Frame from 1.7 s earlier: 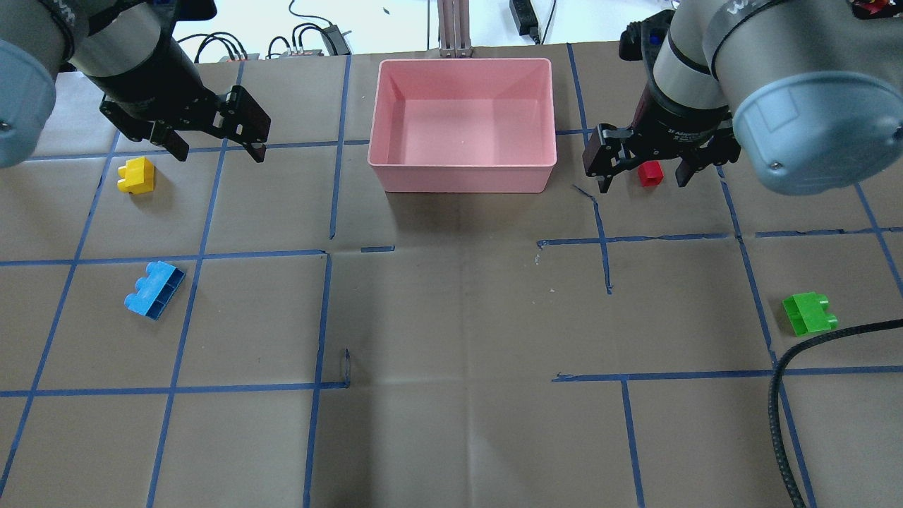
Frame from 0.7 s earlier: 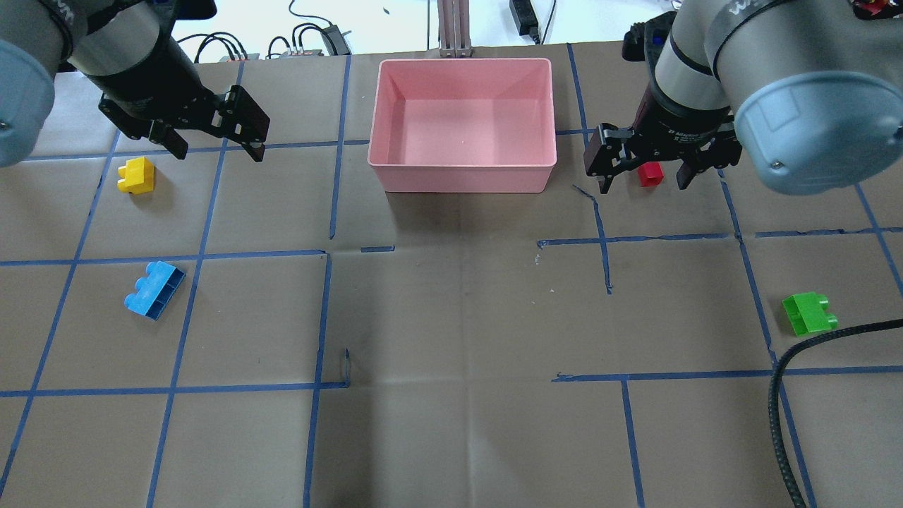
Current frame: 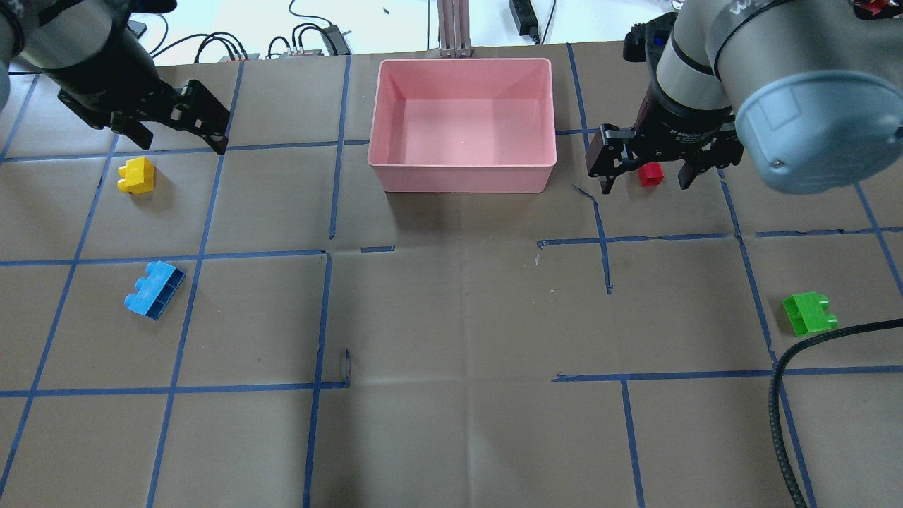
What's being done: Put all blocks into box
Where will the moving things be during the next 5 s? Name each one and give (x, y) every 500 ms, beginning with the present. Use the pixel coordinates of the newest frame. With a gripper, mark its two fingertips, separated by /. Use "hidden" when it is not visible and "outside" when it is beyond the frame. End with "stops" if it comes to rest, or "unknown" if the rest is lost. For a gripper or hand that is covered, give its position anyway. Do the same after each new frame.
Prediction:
robot's left gripper: (150, 146)/(218, 149) (12, 185)/(74, 189) outside/(46, 234) (40, 232)/(79, 249) (79, 241)/(114, 256) (120, 252)/(156, 268) (141, 262)/(177, 279) (152, 271)/(188, 289) (152, 273)/(187, 293) (152, 274)/(186, 293) (159, 278)/(182, 291)
robot's right gripper: (607, 188)/(678, 184) (615, 188)/(687, 184) (705, 180)/(775, 169) (788, 196)/(854, 183) (797, 238)/(858, 227) (795, 268)/(851, 262) (792, 295)/(845, 289) (786, 304)/(837, 296) (789, 315)/(840, 307) (794, 321)/(835, 314) (797, 320)/(830, 315)

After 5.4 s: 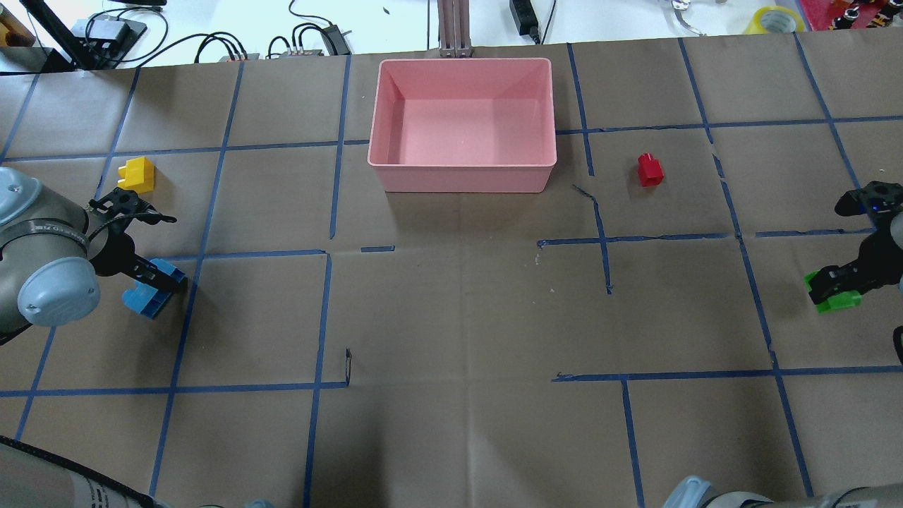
blue block: (154, 288) (110, 234) (175, 185) (244, 136) (307, 99) (343, 116) (379, 133) (412, 148) stops
green block: (832, 291) (831, 190) (733, 146) (630, 104) (543, 74) (518, 95) (493, 115) (470, 134) stops
robot's left gripper: (154, 272)/(177, 285) (111, 219)/(136, 232) (92, 149)/(122, 158) (192, 103)/(226, 101) (306, 93)/(338, 81) (379, 104)/(408, 90) (388, 108)/(418, 93) (371, 102)/(417, 80) (274, 83)/(322, 68) (161, 94)/(208, 89) (110, 132)/(153, 128)
robot's right gripper: (814, 297)/(849, 291) (811, 195)/(848, 192) (770, 111)/(811, 109) (638, 81)/(676, 87) (511, 67)/(544, 80) (470, 71)/(505, 90) (485, 63)/(532, 86) (573, 57)/(623, 72) (621, 98)/(674, 97) (639, 140)/(690, 132) (638, 172)/(684, 164)

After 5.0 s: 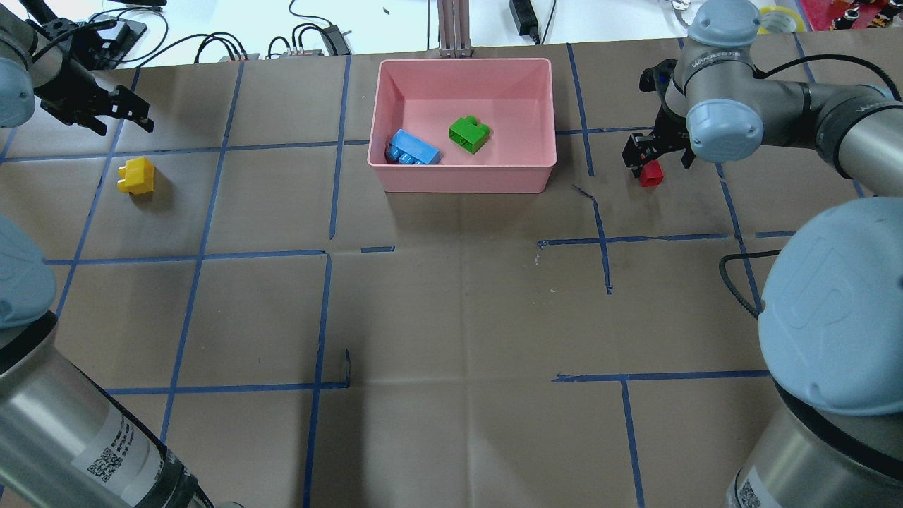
red block: (650, 171) (650, 171) (650, 171) (652, 167) (659, 137) (612, 95) (512, 86) (464, 120) (452, 137) (447, 146) (442, 155)
yellow block: (137, 175) (137, 175) (137, 175) (137, 175) (137, 175) (137, 175) (138, 176) (140, 176) (157, 151) (179, 117) (201, 82)
robot's left gripper: (109, 133)/(152, 129) (99, 159)/(141, 154) (95, 179)/(137, 168) (104, 180)/(146, 167) (110, 174)/(152, 162) (114, 179)/(155, 166) (128, 183)/(167, 170) (131, 184)/(164, 173) (130, 178)/(156, 170) (114, 137)/(143, 131) (189, 88)/(221, 80)
robot's right gripper: (638, 173)/(684, 165) (632, 179)/(677, 172) (630, 180)/(671, 173) (643, 183)/(660, 181) (653, 150)/(671, 147) (606, 97)/(626, 98) (492, 91)/(510, 98) (451, 101)/(469, 108) (457, 87)/(503, 103) (531, 86)/(582, 89) (588, 109)/(650, 111)

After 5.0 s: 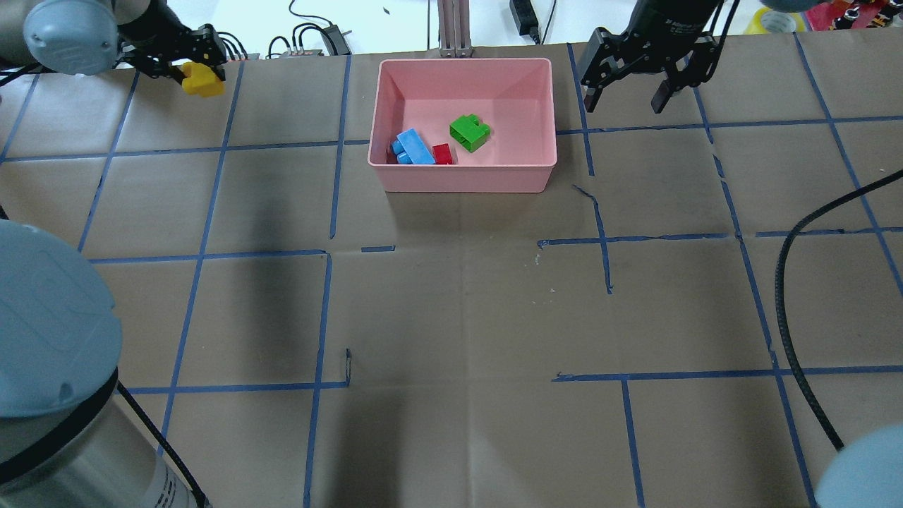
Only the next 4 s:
yellow block: (202, 80) (342, 83) (431, 110) (452, 127) (470, 157) stops
robot's left gripper: (195, 87)/(227, 79) (342, 93)/(372, 77) (425, 123)/(452, 104) (428, 123)/(459, 103) (352, 102)/(403, 84) (262, 119)/(323, 110) (192, 163)/(260, 163) (187, 169)/(258, 174) (191, 172)/(261, 177)
robot's right gripper: (589, 111)/(651, 112) (612, 163)/(684, 162) (632, 176)/(710, 174) (595, 175)/(669, 173) stops

